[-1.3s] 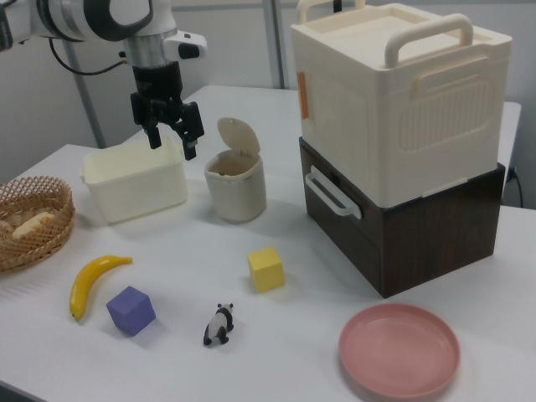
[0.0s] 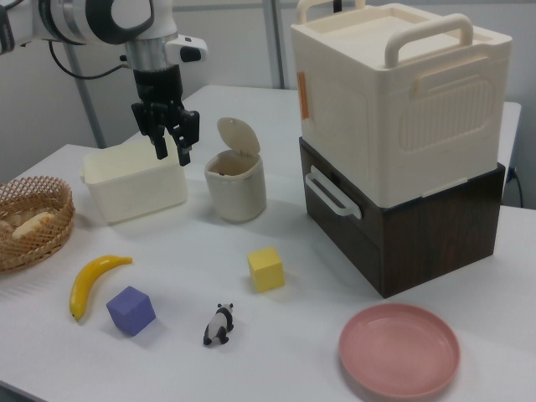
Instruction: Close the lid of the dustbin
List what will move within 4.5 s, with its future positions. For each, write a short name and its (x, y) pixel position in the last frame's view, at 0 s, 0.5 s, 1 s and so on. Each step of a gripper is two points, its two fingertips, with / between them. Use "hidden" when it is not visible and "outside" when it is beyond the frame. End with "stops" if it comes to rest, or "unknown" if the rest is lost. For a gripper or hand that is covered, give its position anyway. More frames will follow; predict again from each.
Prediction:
beige dustbin lid: (239, 137) (239, 137) (239, 137) (239, 137) (239, 137) (238, 139) (236, 152) (234, 163) stops
gripper: (187, 164)/(166, 158) (178, 161)/(178, 161) (205, 134)/(205, 134) (231, 107)/(230, 107) (247, 104)/(247, 104) (241, 113)/(240, 113) (236, 143)/(236, 143) (220, 166)/(220, 166) (219, 165)/(219, 165) (210, 149)/(207, 148)

